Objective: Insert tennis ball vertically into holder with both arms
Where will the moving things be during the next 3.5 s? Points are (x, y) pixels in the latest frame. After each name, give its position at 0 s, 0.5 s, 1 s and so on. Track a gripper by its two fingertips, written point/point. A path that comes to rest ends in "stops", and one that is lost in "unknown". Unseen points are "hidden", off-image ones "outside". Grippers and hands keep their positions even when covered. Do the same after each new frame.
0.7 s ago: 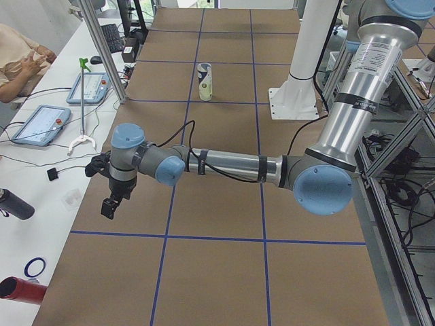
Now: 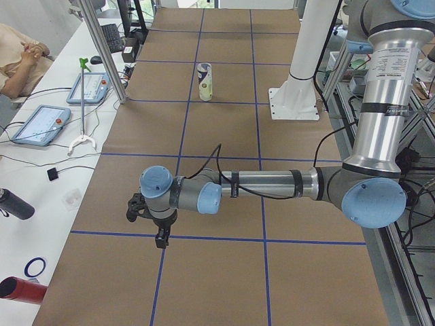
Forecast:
robot's left gripper: (174, 245)/(180, 221) (200, 251)/(204, 227) (201, 251)/(205, 226) (200, 250)/(205, 225) (201, 251)/(206, 227) (203, 253)/(206, 229) (204, 254)/(207, 230) (206, 256)/(209, 231)

